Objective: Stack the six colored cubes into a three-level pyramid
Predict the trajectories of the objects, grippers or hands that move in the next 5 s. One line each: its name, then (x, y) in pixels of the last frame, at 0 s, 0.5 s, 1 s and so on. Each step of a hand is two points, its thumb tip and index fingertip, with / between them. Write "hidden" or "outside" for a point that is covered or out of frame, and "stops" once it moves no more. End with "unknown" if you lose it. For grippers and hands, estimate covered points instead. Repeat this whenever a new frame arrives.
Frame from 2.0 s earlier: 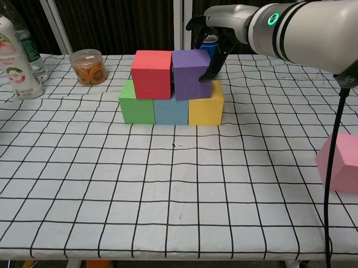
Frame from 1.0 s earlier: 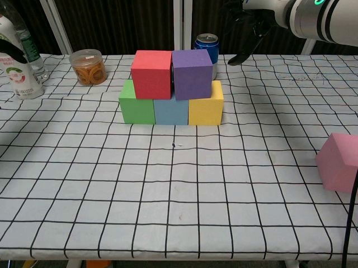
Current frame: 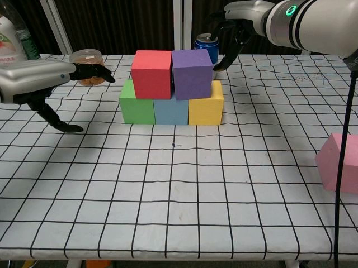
left robot hand: (83, 130)/(114, 82) (93, 126)/(124, 78) (96, 126)/(129, 78) (98, 124)/(131, 77) (101, 121)/(133, 77) (100, 118)/(133, 73) (104, 114)/(137, 69) (101, 110)/(134, 65) (68, 102)/(94, 50) (14, 99)/(34, 42) (38, 131)/(63, 90)
right robot hand: (214, 69)/(205, 23) (210, 71)/(201, 24) (208, 71)/(199, 25) (208, 71)/(199, 25) (209, 71)/(200, 25) (213, 68)/(206, 21) (211, 70)/(202, 23) (213, 69)/(203, 21) (240, 63)/(230, 10) (305, 70)/(287, 17) (269, 73)/(253, 48)

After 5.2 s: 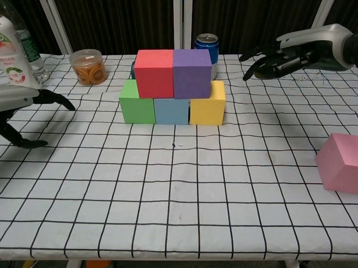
pink cube: (346, 164) (346, 164) (346, 164) (346, 164) (346, 164) (346, 164) (346, 164) (346, 164) (345, 155) (319, 104) (249, 29)
red cube: (154, 74) (154, 74) (152, 73) (149, 73) stops
purple cube: (192, 74) (192, 74) (189, 73) (186, 73) stops
green cube: (139, 102) (139, 102) (137, 102) (133, 102) stops
blue cube: (172, 103) (172, 103) (170, 102) (166, 102) stops
yellow cube: (208, 103) (208, 103) (204, 103) (200, 103) stops
left robot hand: (48, 143)/(74, 109) (68, 139)/(94, 108) (78, 139)/(103, 108) (78, 138)/(103, 108) (54, 126)/(79, 92) (13, 105)/(31, 63) (0, 101)/(11, 55) (0, 101)/(11, 56) (0, 100)/(9, 55) outside outside
right robot hand: (255, 74)/(240, 60) (245, 87)/(233, 74) (230, 94)/(219, 80) (226, 94)/(215, 80) (256, 80)/(245, 55) (299, 58)/(288, 20) (357, 137)/(356, 92) (357, 148)/(345, 100) (357, 155)/(333, 98) (332, 111)/(315, 55) (257, 29)/(254, 4)

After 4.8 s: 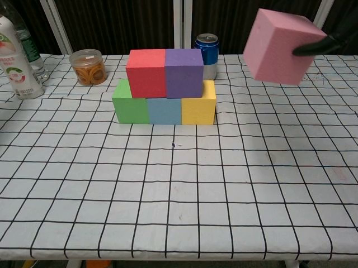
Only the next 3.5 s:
pink cube: (282, 47) (206, 22) (164, 27) (163, 32) (162, 36) stops
right robot hand: (293, 52)/(291, 11) (210, 20)/(206, 0) (165, 26)/(161, 0) (163, 33)/(160, 0) (162, 37)/(160, 0) (162, 37)/(163, 0) (224, 24)/(224, 0) (311, 11)/(308, 0)

